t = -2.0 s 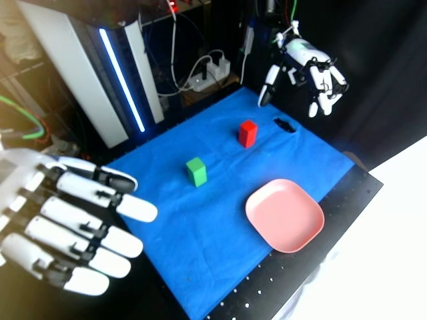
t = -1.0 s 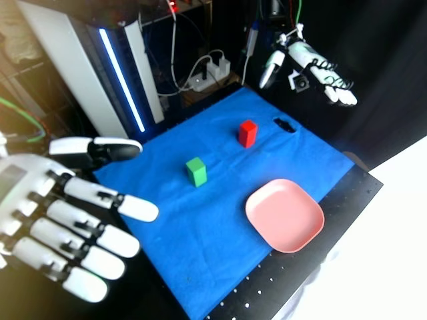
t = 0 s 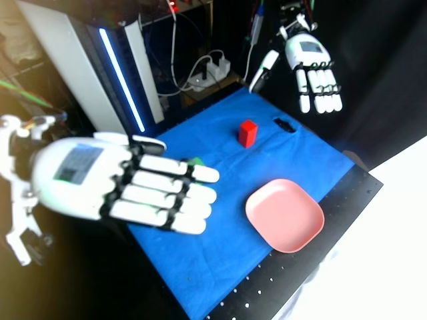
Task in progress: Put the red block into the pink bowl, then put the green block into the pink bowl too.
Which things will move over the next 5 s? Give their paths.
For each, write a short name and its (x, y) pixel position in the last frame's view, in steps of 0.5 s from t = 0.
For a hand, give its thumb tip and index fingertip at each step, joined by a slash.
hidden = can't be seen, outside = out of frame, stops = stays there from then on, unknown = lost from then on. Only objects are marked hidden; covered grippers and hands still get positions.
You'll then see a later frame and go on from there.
red block: (248, 134) (248, 134) (248, 134) (248, 134) (248, 134) (245, 131) (242, 127) (241, 127) (240, 127) (240, 127) hidden
left robot hand: (165, 148)/(218, 177) (160, 150)/(216, 181) (161, 147)/(221, 176) (162, 147)/(223, 176) (165, 146)/(224, 174) (166, 146)/(225, 172) stops
right robot hand: (252, 93)/(306, 112) (244, 100)/(283, 125) (240, 107)/(267, 133) (236, 113)/(256, 139) (235, 120)/(247, 144) (245, 122)/(248, 142) (253, 120)/(253, 140) (248, 118)/(252, 146) (241, 118)/(246, 149) (233, 122)/(235, 147) (232, 128)/(232, 144)

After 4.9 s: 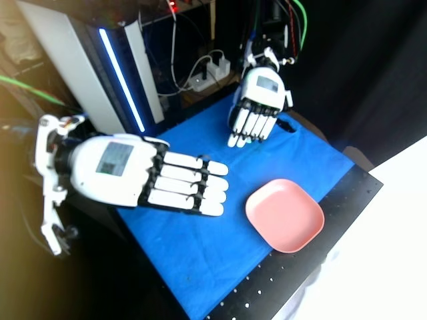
red block: hidden (242, 131) (247, 132) (257, 133) (274, 131) (299, 134) (324, 134) (317, 145) (302, 159) (290, 172) (287, 177)
left robot hand: (169, 146)/(228, 171) (170, 147)/(229, 171) (171, 147)/(229, 171) (173, 146)/(230, 172) (174, 145)/(231, 172) (178, 144)/(236, 170) (184, 142)/(242, 170) (187, 138)/(246, 165) (190, 135)/(250, 157) (193, 131)/(253, 150) (193, 126)/(254, 147)
right robot hand: (231, 127)/(231, 146) (234, 130)/(234, 137) (240, 130)/(240, 136) (249, 130)/(252, 137) (265, 129)/(270, 136) (287, 133)/(294, 139) (308, 134)/(319, 139) (301, 145)/(311, 151) (288, 159)/(296, 166) (276, 171)/(283, 179) (275, 175)/(281, 183)

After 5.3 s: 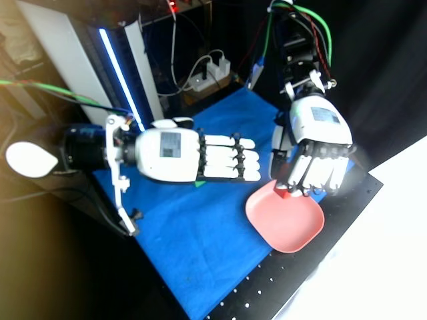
red block: (285, 181) (284, 182) (284, 206) stops
left robot hand: (193, 123)/(254, 145) (194, 123)/(256, 145) (194, 124)/(255, 145) (192, 129)/(255, 143) (186, 133)/(253, 142) (183, 135)/(245, 151) (183, 143)/(227, 161) (185, 153)/(207, 171) (185, 154)/(205, 172) (189, 155)/(211, 174) (199, 162)/(222, 182)
right robot hand: (274, 178)/(280, 186) (272, 179)/(280, 187) (277, 178)/(295, 208) (291, 165)/(318, 191) (313, 148)/(344, 169) (311, 143)/(343, 163) (308, 140)/(342, 160) (304, 137)/(342, 157) (304, 137)/(342, 157) (302, 137)/(333, 156) (286, 134)/(306, 151)

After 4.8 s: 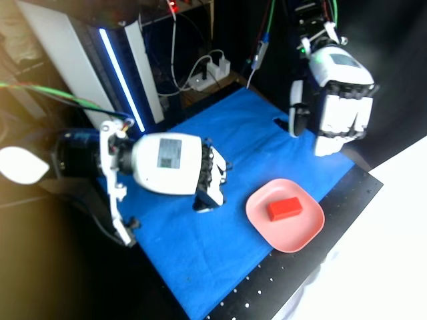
left robot hand: (193, 158)/(216, 177) (208, 167)/(232, 188) (227, 170)/(250, 191) (248, 184)/(271, 206) (264, 191)/(286, 214) (280, 185)/(301, 207) (285, 180)/(308, 202) (283, 187)/(326, 203) (281, 195)/(344, 203) (272, 182)/(334, 188) (264, 168)/(325, 172)
right robot hand: (294, 137)/(320, 155) (273, 130)/(286, 145) (262, 128)/(270, 142) (242, 115)/(249, 125) (221, 105)/(222, 117) (204, 97)/(199, 114) (202, 94)/(196, 111) (203, 96)/(198, 113) (205, 99)/(200, 115) (230, 97)/(244, 109) (254, 94)/(288, 104)

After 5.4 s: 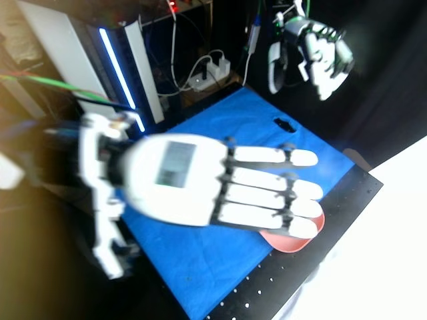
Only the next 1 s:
left robot hand: (257, 158)/(317, 159) (209, 127)/(270, 125) (145, 144)/(207, 128)
right robot hand: (274, 93)/(323, 99) (288, 83)/(342, 81) (292, 73)/(358, 57)

